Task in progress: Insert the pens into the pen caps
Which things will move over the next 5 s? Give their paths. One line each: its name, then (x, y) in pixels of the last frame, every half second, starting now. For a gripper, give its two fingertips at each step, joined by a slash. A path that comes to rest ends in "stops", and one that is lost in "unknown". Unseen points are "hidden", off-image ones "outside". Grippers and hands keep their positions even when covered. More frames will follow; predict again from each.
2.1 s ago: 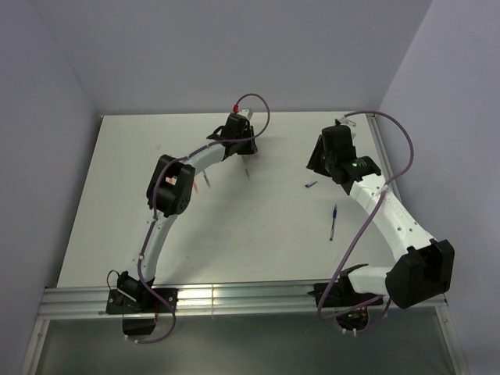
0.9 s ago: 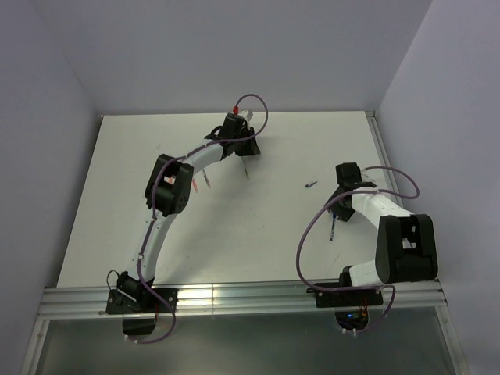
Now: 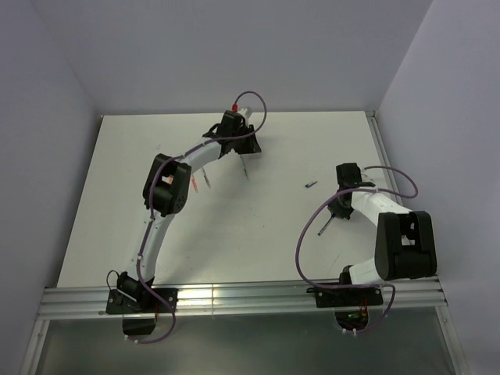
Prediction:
blue ballpoint pen: (329, 221) (316, 175) (292, 144) (274, 144) (266, 146) (259, 148) (253, 150) (241, 159) (233, 170) (231, 174) (231, 174)
robot's left gripper: (255, 151)/(260, 151) (249, 125)/(253, 123) (252, 135)/(253, 135) (263, 153)/(267, 152) (266, 152)/(268, 151) (265, 155)/(266, 155) (262, 158)/(262, 157) (243, 168)/(244, 168) (233, 182)/(234, 182) stops
robot's right gripper: (335, 214)/(335, 214) (324, 164)/(324, 164) (297, 134)/(297, 134) (276, 132)/(276, 132) (266, 135)/(266, 135) (264, 134)/(264, 134) (263, 131)/(273, 134) (312, 147)/(312, 147) (318, 170)/(318, 170) (319, 175)/(319, 175) (318, 181)/(318, 181)

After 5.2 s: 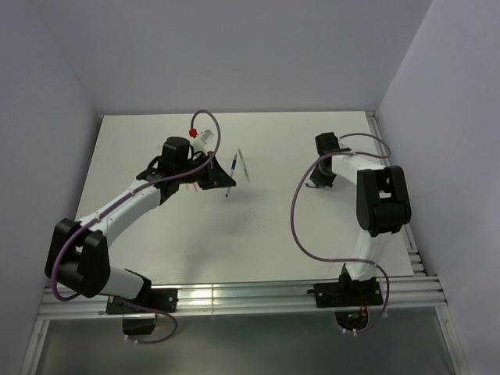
robot's right gripper: (319, 185)/(319, 185) (313, 189)/(313, 189) (315, 192)/(315, 192) (321, 186)/(321, 186) (319, 188)/(319, 188) (318, 191)/(318, 191) (311, 193)/(311, 193) (306, 197)/(306, 197) (308, 183)/(310, 184) stops

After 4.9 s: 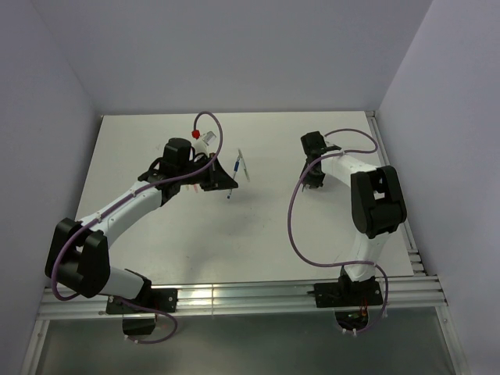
blue ballpoint pen: (234, 177) (234, 177) (234, 177) (234, 177) (235, 176) (241, 172) (265, 160) (275, 163) stops
blue pen cap: (304, 186) (304, 186) (304, 186) (305, 186) (305, 186) (304, 173) (296, 117) (283, 124) (277, 127) stops
robot's left gripper: (236, 185)/(237, 185) (236, 186)/(237, 185) (237, 186)/(237, 186) (237, 186)/(237, 186) (237, 186)/(237, 186) (242, 183)/(242, 183) (272, 170)/(272, 170) (279, 173)/(279, 173) stops
robot's right gripper: (307, 185)/(311, 186) (306, 183)/(309, 185) (306, 182)/(309, 184) (306, 183)/(309, 185) (307, 185)/(308, 186) (305, 173)/(305, 173) (297, 113)/(297, 113) (277, 124)/(277, 124) stops

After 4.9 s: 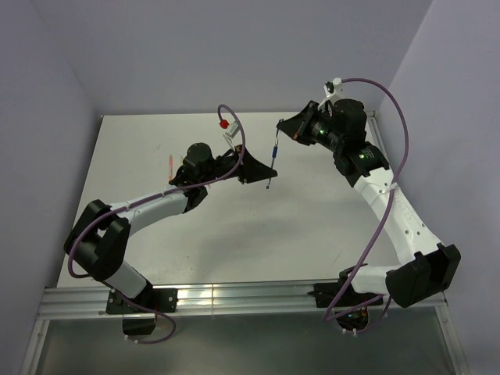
blue ballpoint pen: (273, 163) (273, 163) (271, 161) (270, 160) (269, 160) (267, 157) (257, 154) (243, 152) (241, 145) (241, 140) (242, 134)
blue pen cap: (279, 128) (277, 129) (276, 130) (274, 131) (273, 132) (269, 134) (259, 132) (245, 129) (243, 122) (243, 116) (245, 112)
robot's left gripper: (276, 173)/(276, 173) (276, 173)/(276, 173) (275, 171)/(275, 171) (274, 170)/(274, 170) (273, 170)/(273, 170) (270, 166)/(271, 166) (262, 163)/(262, 163) (247, 159)/(247, 160) (244, 152)/(244, 152) (245, 148)/(245, 148) (246, 142)/(246, 142)
robot's right gripper: (280, 125)/(280, 125) (277, 127)/(277, 127) (276, 127)/(276, 127) (275, 128)/(275, 128) (274, 129)/(274, 129) (270, 131)/(270, 131) (259, 130)/(259, 130) (245, 127)/(245, 127) (241, 120)/(241, 120) (241, 116)/(241, 116) (242, 111)/(242, 111)

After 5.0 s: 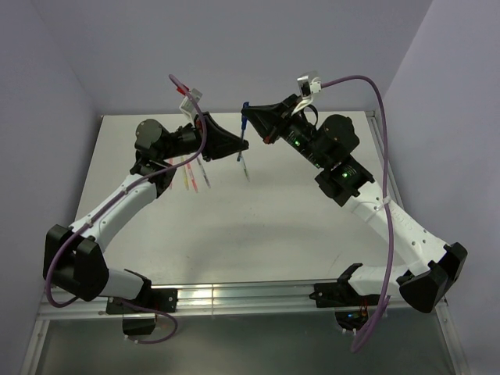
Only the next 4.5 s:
blue ballpoint pen: (242, 134) (244, 133) (242, 128) (251, 137) (258, 150) (259, 162) (259, 166) (257, 174) stops
blue pen cap: (245, 112) (246, 110) (244, 105) (251, 115) (257, 132) (256, 146) (257, 151) (252, 162) stops
robot's left gripper: (246, 142)/(246, 142) (248, 140)/(248, 140) (247, 136)/(247, 137) (231, 128)/(235, 131) (220, 138)/(226, 137) (220, 143)/(227, 142) (221, 144)/(228, 143) (222, 145)/(228, 144) (222, 145)/(228, 144) (217, 143)/(224, 143)
robot's right gripper: (242, 112)/(242, 112) (244, 110)/(244, 110) (242, 103)/(242, 103) (250, 121)/(250, 121) (257, 134)/(257, 134) (257, 148)/(257, 148) (257, 152)/(257, 152) (256, 157)/(260, 156) (258, 146)/(266, 146) (266, 125)/(290, 128)

